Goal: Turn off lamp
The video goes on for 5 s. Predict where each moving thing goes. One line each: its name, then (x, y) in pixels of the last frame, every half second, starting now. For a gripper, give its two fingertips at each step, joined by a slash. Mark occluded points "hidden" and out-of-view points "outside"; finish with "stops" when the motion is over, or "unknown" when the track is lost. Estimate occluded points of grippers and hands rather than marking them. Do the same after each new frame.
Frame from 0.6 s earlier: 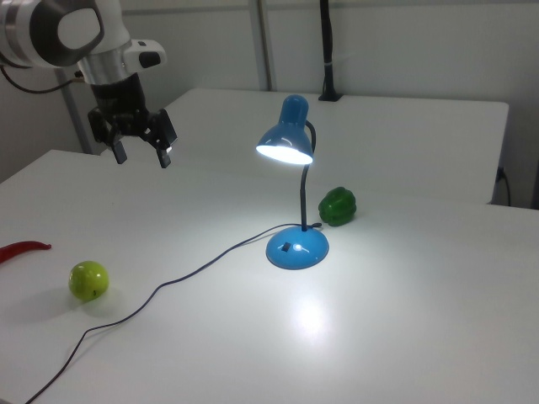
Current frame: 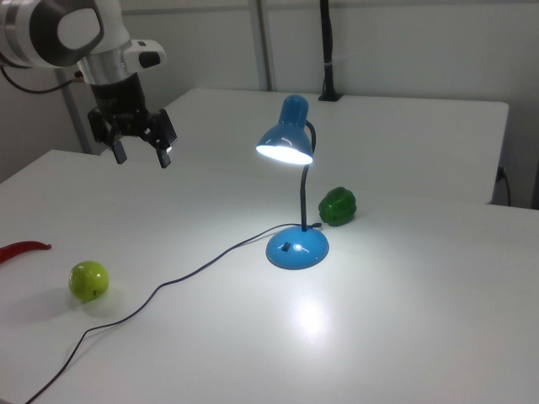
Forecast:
gripper: (166, 165)/(126, 162) (166, 166)/(127, 163) (156, 170)/(141, 169) (148, 169)/(147, 169) (154, 172)/(154, 172) (183, 195)/(183, 195) (221, 218)/(221, 218) (251, 232)/(250, 232) (275, 234)/(275, 234) (284, 241)/(284, 241) (286, 246)/(286, 245)

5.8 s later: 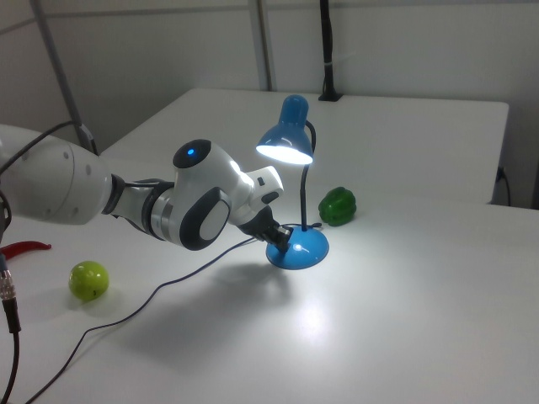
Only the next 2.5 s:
gripper: (285, 248)/(284, 248) (285, 247)/(285, 247) (284, 250)/(284, 250) (266, 258)/(265, 258) (232, 253)/(217, 248) (205, 205)/(173, 190)

